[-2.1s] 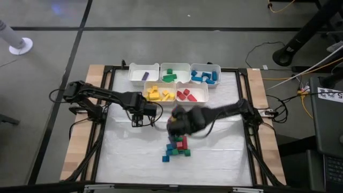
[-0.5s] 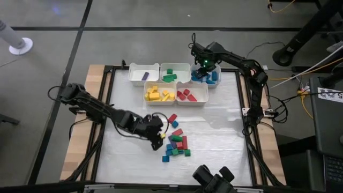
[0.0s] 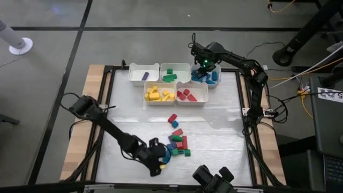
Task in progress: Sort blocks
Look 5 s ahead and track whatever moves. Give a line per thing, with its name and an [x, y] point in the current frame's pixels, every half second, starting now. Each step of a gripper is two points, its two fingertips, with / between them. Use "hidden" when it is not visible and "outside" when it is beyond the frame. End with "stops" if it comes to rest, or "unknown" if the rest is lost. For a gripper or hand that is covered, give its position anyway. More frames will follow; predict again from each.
blue cube: [166, 159] [166, 159] [166, 156] [169, 139] [182, 99] [193, 81] [195, 78] stops
robot's left gripper: [166, 155]/[166, 163] [166, 154]/[167, 162] [166, 157]/[167, 161] [167, 136]/[167, 141] [183, 97]/[184, 102] [194, 78]/[196, 82] [199, 74]/[201, 78] [195, 70]/[199, 75] [178, 80]/[180, 88] [151, 94]/[152, 100] [139, 112]/[139, 118]
robot's right gripper: [204, 74]/[207, 72] [205, 75]/[208, 73] [208, 72]/[211, 69] [212, 69]/[216, 66] [208, 90]/[211, 86] [203, 102]/[206, 98] [203, 101]/[206, 97] [203, 101]/[206, 97] [193, 121]/[196, 117] [178, 129]/[181, 126] [172, 128]/[175, 125]

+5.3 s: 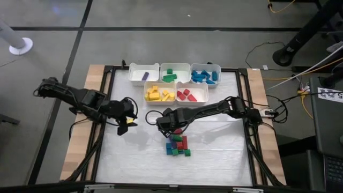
robot's right gripper: [171, 125]/[175, 122] [173, 124]/[176, 121] [173, 125]/[176, 122] [173, 126]/[176, 123] [173, 127]/[176, 124] [174, 128]/[177, 125] [177, 127]/[180, 124] [177, 128]/[182, 123] [178, 130]/[184, 125] [177, 130]/[179, 127] [187, 110]/[189, 107]

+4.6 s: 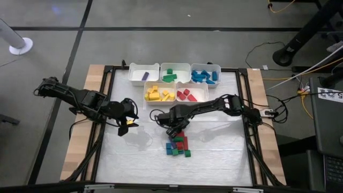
red rectangular block: hidden [172, 118] [172, 118] [172, 118] [172, 118] [173, 117] [175, 117] [178, 109] [181, 102] [183, 96] [184, 97]
robot's left gripper: [139, 119]/[138, 125] [139, 118]/[139, 125] [148, 116]/[149, 123] [165, 118]/[167, 124] [169, 118]/[172, 123] [171, 116]/[175, 121] [171, 117]/[174, 120] [182, 115]/[184, 118] [181, 90]/[184, 94] [182, 89]/[184, 94] [172, 92]/[174, 98]
robot's right gripper: [179, 129]/[182, 126] [186, 104]/[189, 101] [199, 76]/[203, 73] [202, 70]/[209, 66] [202, 70]/[209, 66] [202, 70]/[208, 66] [203, 69]/[209, 63] [207, 72]/[213, 66] [202, 105]/[208, 98] [194, 141]/[201, 137] [185, 160]/[192, 156]

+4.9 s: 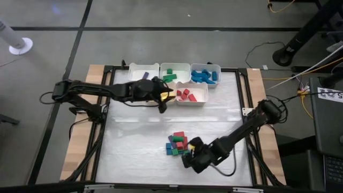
green cube: [188, 153] hidden hidden hidden hidden hidden hidden hidden [177, 81] stops
robot's left gripper: [174, 91]/[175, 96] [170, 101]/[171, 107] [167, 115]/[167, 122] [157, 131]/[157, 137] [152, 140]/[152, 146] [155, 145]/[156, 151] [162, 143]/[163, 149] [170, 146]/[172, 152] [170, 146]/[171, 153] [172, 141]/[173, 148] [172, 148]/[171, 154]
robot's right gripper: [185, 158]/[192, 155] [184, 158]/[191, 155] [184, 153]/[189, 152] [185, 153]/[189, 152] [183, 122]/[187, 119] [178, 77]/[181, 73] [178, 66]/[181, 64] [176, 71]/[180, 68] [183, 77]/[188, 72] [192, 74]/[198, 68] [194, 75]/[199, 69]

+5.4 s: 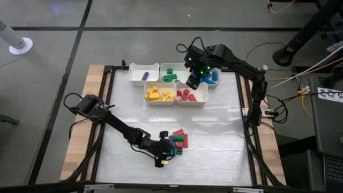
green cube: [174, 152] [174, 152] [174, 152] [174, 152] hidden hidden hidden hidden [165, 72] stops
robot's left gripper: [174, 149]/[174, 155] [176, 149]/[175, 155] [176, 149]/[175, 154] [175, 148]/[173, 155] [175, 149]/[174, 154] [182, 128]/[182, 133] [172, 78]/[174, 81] [166, 69]/[168, 74] [165, 68]/[168, 74] [153, 74]/[155, 80] [150, 86]/[152, 93]
robot's right gripper: [191, 82]/[196, 75] [189, 90]/[192, 83] [188, 100]/[190, 91] [188, 101]/[190, 92] [188, 101]/[190, 92] [188, 100]/[190, 91] [188, 101]/[190, 92] [181, 101]/[184, 93] [177, 124]/[178, 115] [174, 143]/[174, 135] [174, 142]/[176, 134]

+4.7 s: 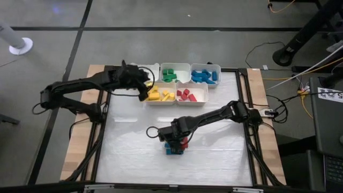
green cylinder: hidden hidden hidden [178, 138] hidden hidden [186, 75] hidden hidden hidden hidden
robot's left gripper: [150, 79]/[152, 86] [151, 89]/[153, 95] [152, 90]/[153, 97] [151, 90]/[153, 97] [133, 94]/[135, 100] [134, 104]/[136, 110] [152, 120]/[153, 127] [164, 136]/[163, 143] [168, 142]/[166, 148] [168, 141]/[167, 145] [170, 138]/[170, 142]
robot's right gripper: [174, 144]/[175, 136] [174, 142]/[176, 134] [175, 140]/[176, 136] [172, 135]/[173, 131] [168, 104]/[169, 100] [168, 69]/[170, 65] [174, 68]/[177, 65] [186, 81]/[188, 77] [184, 84]/[187, 80] [182, 90]/[184, 85] [185, 102]/[188, 98]

